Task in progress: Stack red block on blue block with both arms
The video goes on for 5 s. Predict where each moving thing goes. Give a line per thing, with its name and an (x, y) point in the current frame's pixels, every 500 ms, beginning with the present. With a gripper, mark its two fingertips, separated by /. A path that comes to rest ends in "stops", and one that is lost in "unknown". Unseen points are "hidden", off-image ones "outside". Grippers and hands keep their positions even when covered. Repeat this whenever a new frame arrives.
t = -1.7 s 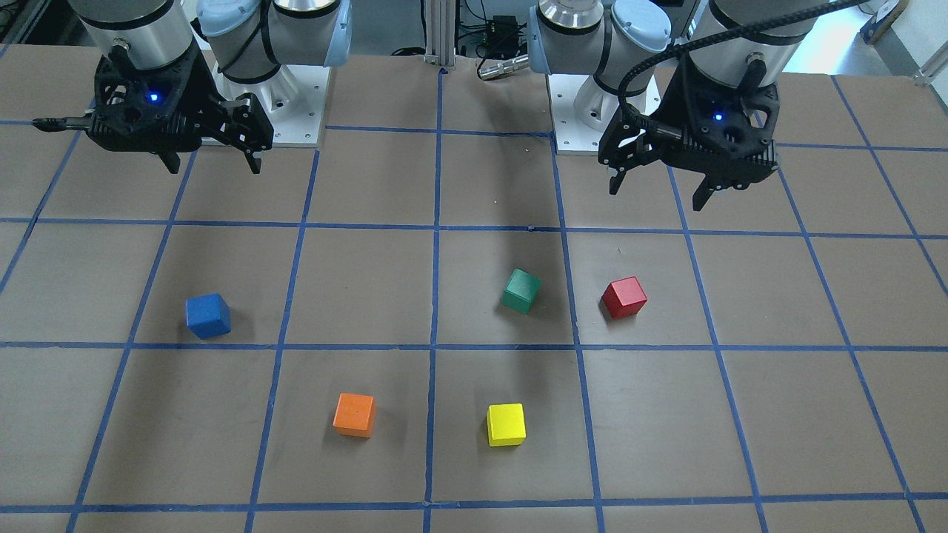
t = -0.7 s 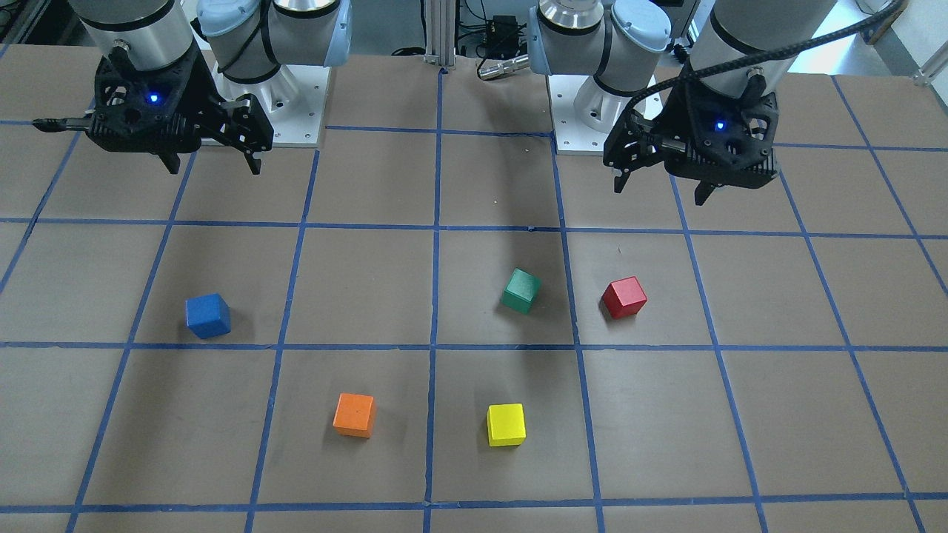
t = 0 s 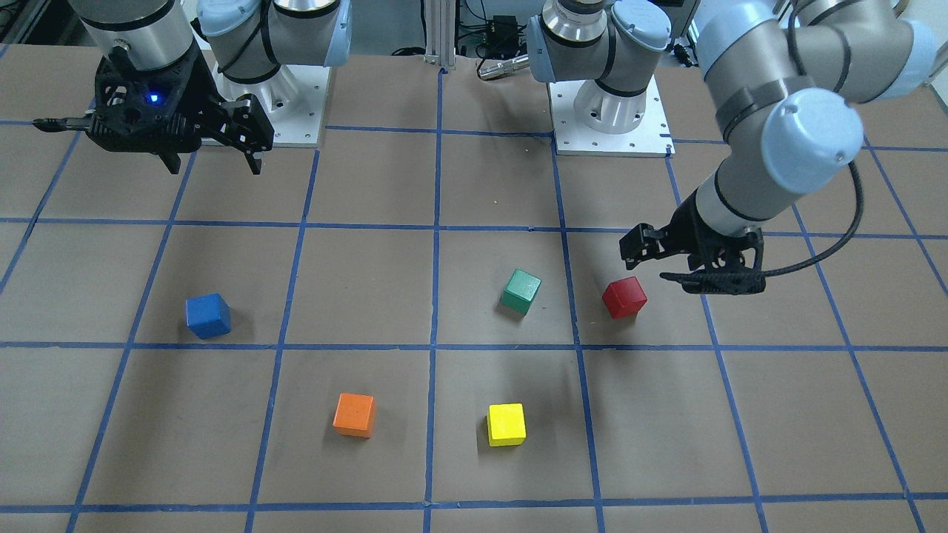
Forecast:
red block: (624, 298) (626, 301) (629, 304) (632, 308) (579, 318) hidden hidden hidden (436, 343) stops
robot's left gripper: (688, 262)/(631, 262) (656, 289)/(607, 295) (639, 295)/(600, 299) (642, 306)/(614, 308) (606, 317)/(574, 314) (496, 314)/(463, 309) (458, 325)/(427, 321) (465, 338)/(415, 333) (536, 323)/(472, 311) (663, 219)/(590, 202) (669, 187)/(597, 173)
robot's right gripper: (256, 171)/(182, 170) (256, 171)/(182, 170) (256, 174)/(182, 173) (255, 175)/(180, 174) (251, 174)/(176, 172) (251, 175)/(176, 174) (251, 176)/(176, 175) (249, 178)/(176, 176) (255, 185)/(182, 184) (287, 230)/(218, 226) (367, 277)/(304, 272)

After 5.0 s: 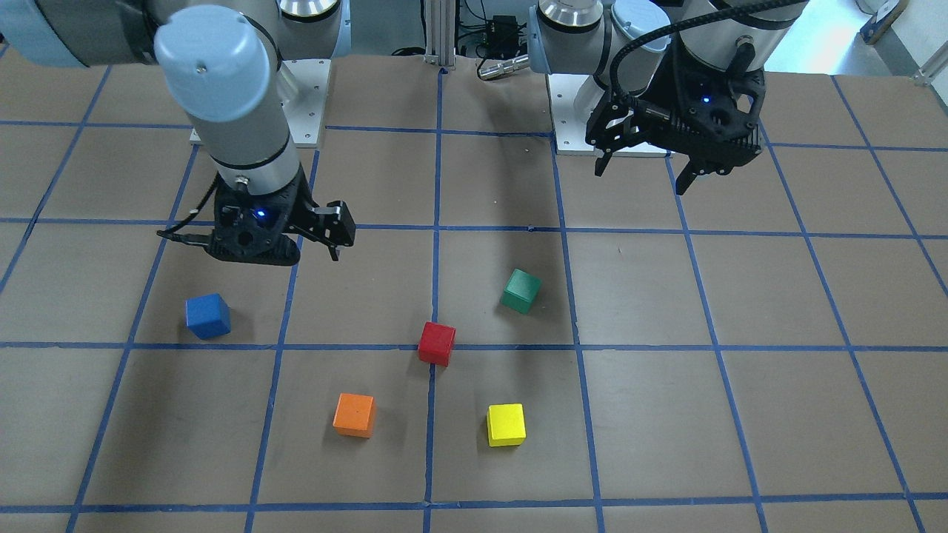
red block: (436, 343) (436, 344) (436, 345) (436, 347) (434, 348) (431, 349) (426, 348) (414, 345) (402, 342) (359, 335) (286, 323)
robot's right gripper: (361, 273)/(297, 267) (430, 310)/(372, 303) (445, 338)/(390, 326) (457, 343)/(405, 332) (460, 344)/(409, 334) (457, 345)/(409, 335) (449, 345)/(419, 339) (446, 348)/(415, 341) (387, 330)/(352, 321) (287, 307)/(250, 302) (196, 298)/(157, 300)

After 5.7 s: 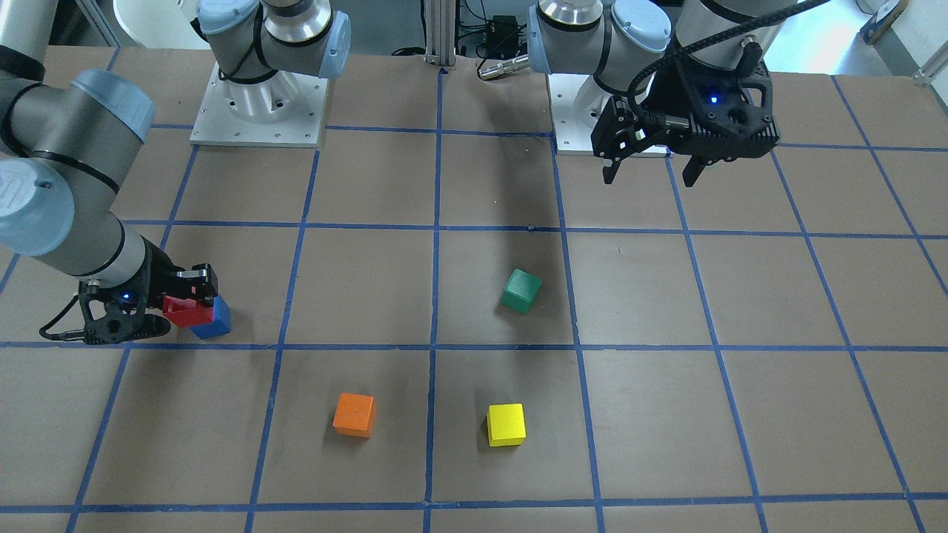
robot's right gripper: (210, 301)/(175, 307) (213, 305)/(178, 312) (214, 308)/(180, 315) (214, 307)/(179, 313) (221, 302)/(174, 311) (213, 287)/(152, 297) (191, 236)/(121, 246) (168, 210)/(88, 214) (234, 207)/(158, 202) (262, 199)/(188, 192) (268, 198)/(195, 192)

